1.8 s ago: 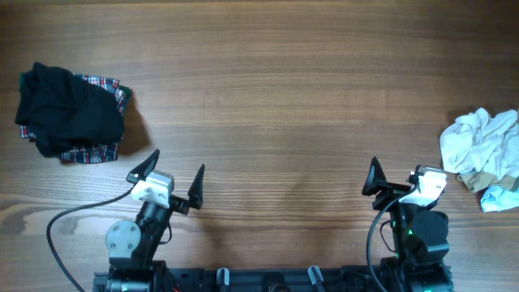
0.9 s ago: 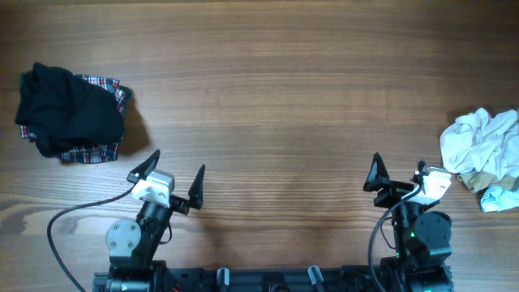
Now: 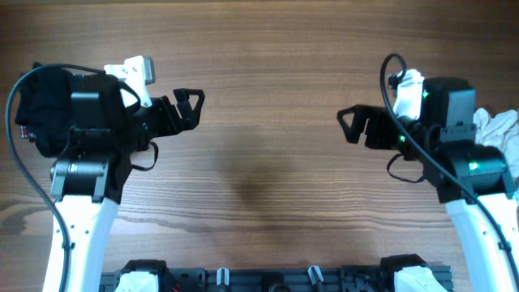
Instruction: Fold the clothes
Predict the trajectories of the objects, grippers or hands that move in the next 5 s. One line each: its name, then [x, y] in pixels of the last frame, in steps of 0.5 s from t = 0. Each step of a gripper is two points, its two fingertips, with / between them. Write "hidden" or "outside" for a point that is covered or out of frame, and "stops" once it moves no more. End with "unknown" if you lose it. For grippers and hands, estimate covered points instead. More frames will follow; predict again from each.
white onesie with tan sleeves: [483, 149] [483, 149] [483, 149] [444, 143] [346, 128] [363, 114] [379, 100] [307, 101] [293, 116] stops
light blue striped garment: [503, 183] hidden hidden hidden [497, 165] stops
robot's left gripper: [165, 100]/[202, 94] [191, 126]/[229, 123] [189, 133]/[229, 128] [180, 122]/[221, 113] [183, 111]/[224, 102] [183, 109]/[225, 100] [184, 107]/[225, 98] [184, 106]/[225, 97] [192, 110]/[233, 103] [192, 116]/[220, 109] [187, 105]/[221, 96]
robot's right gripper: [341, 115]/[380, 119] [426, 120]/[452, 142] [432, 129]/[457, 151] [440, 141]/[441, 142] [365, 78]/[365, 78] [374, 65]/[374, 65] [361, 25]/[362, 25] [322, 36]/[323, 36] [320, 92]/[344, 92] [290, 157]/[310, 150] [302, 155]/[303, 154]

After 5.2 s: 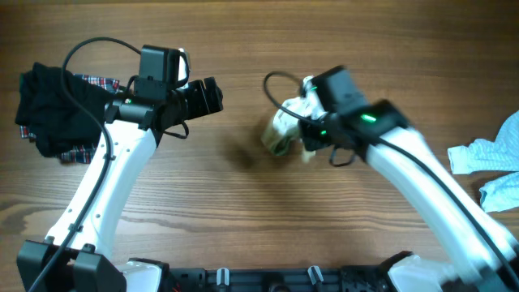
white onesie with tan sleeves: [297, 120] [307, 120] [346, 121] [294, 135] stops
robot's left gripper: [186, 104]/[220, 95] [218, 109]/[250, 104] [227, 107]/[261, 107] [189, 89]/[232, 89] [193, 100]/[234, 99] [193, 100]/[234, 99] [193, 100]/[234, 99] [183, 96]/[226, 95] stops
robot's right gripper: [308, 132]/[308, 132] [329, 90]/[329, 90] [377, 63]/[377, 63] [260, 97]/[286, 83] [275, 131]/[298, 128] [271, 119]/[293, 114] [282, 129]/[283, 129] [261, 93]/[264, 94] [285, 127]/[298, 125] [280, 132]/[280, 132] [250, 93]/[253, 94]

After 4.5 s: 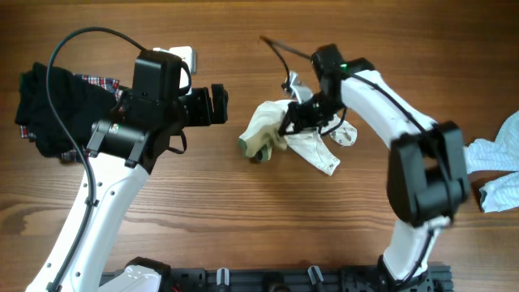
white onesie with tan sleeves: [294, 135] [294, 134] [293, 134] [289, 131] [270, 119] [263, 119] [262, 120] [261, 119] [246, 109] [250, 109] [251, 109]
robot's left gripper: [182, 97]/[226, 96] [182, 99]/[225, 97] [182, 97]/[226, 97] [182, 97]/[226, 97] [182, 97]/[226, 97] [190, 111]/[230, 109] [208, 100]/[234, 102] [218, 100]/[219, 100] [193, 62]/[216, 68] [209, 115]/[232, 115] [215, 118]/[238, 118]
robot's right gripper: [280, 132]/[280, 132] [250, 93]/[253, 94] [289, 133]/[304, 130] [280, 144]/[280, 144] [232, 79]/[234, 80] [278, 123]/[290, 127] [294, 122]/[309, 121] [299, 119]/[316, 119] [300, 117]/[314, 117] [300, 120]/[315, 120] [295, 117]/[305, 116]

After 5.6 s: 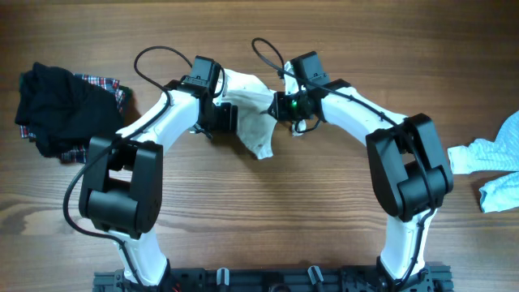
white onesie with tan sleeves: [252, 109] [261, 107] [262, 107] [261, 113] [259, 121] stops
robot's left gripper: [210, 126]/[236, 126] [211, 117]/[238, 118] [213, 115]/[227, 112] [208, 109]/[209, 109] [203, 121]/[203, 121] stops
robot's right gripper: [271, 111]/[277, 111] [289, 109]/[295, 109] [290, 113]/[296, 114] [295, 117]/[303, 117] [276, 147]/[290, 142] [291, 118]/[291, 118] [274, 158]/[290, 152] [273, 164]/[289, 158] [299, 148]/[299, 148] [274, 166]/[295, 158] [293, 157]/[294, 157]

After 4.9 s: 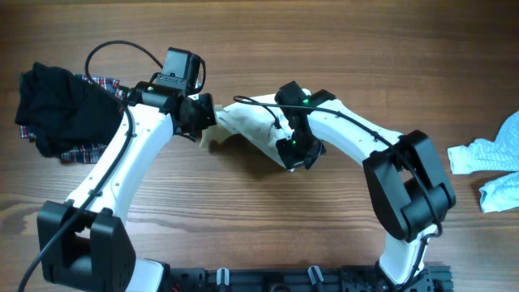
white onesie with tan sleeves: [259, 125] [261, 101] [260, 107] [258, 111] [258, 111] [264, 117] [272, 124] [276, 121] [280, 115] [284, 109] [285, 136]
robot's left gripper: [203, 119]/[203, 119] [203, 121]/[203, 121] [202, 124]/[202, 124] [202, 122]/[202, 122] [202, 121]/[202, 121] [204, 122]/[204, 122] [203, 126]/[203, 126] [217, 47]/[217, 47] [216, 26]/[216, 26] [221, 85]/[222, 85] [205, 137]/[227, 133]
robot's right gripper: [292, 165]/[293, 165] [314, 67]/[314, 67] [320, 72]/[341, 72] [283, 133]/[296, 130] [279, 118]/[297, 112] [289, 124]/[289, 124] [323, 138]/[323, 138] [329, 80]/[329, 80] [347, 53]/[347, 53] [335, 117]/[336, 117] [324, 127]/[339, 125]

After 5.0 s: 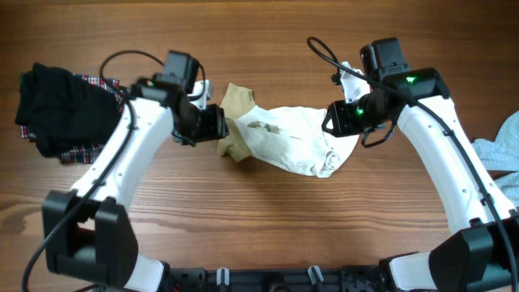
white onesie with tan sleeves: [285, 136] [285, 136] [274, 142] [265, 150] [264, 152] [264, 155] [257, 149] [269, 144] [276, 140] stops
robot's left gripper: [205, 137]/[227, 133] [218, 148]/[227, 147] [211, 164]/[211, 164] [202, 165]/[218, 162] [234, 121]/[234, 121] [221, 117]/[221, 117] [209, 116]/[223, 114] [221, 147]/[235, 146] [215, 148]/[237, 147] [198, 143]/[223, 140] [195, 163]/[220, 156]
robot's right gripper: [324, 127]/[339, 125] [324, 126]/[338, 124] [324, 126]/[340, 124] [322, 138]/[339, 136] [315, 171]/[318, 171] [326, 198]/[327, 198] [303, 133]/[309, 133] [310, 119]/[317, 119] [319, 105]/[344, 106] [313, 131]/[335, 134] [319, 139]/[345, 146]

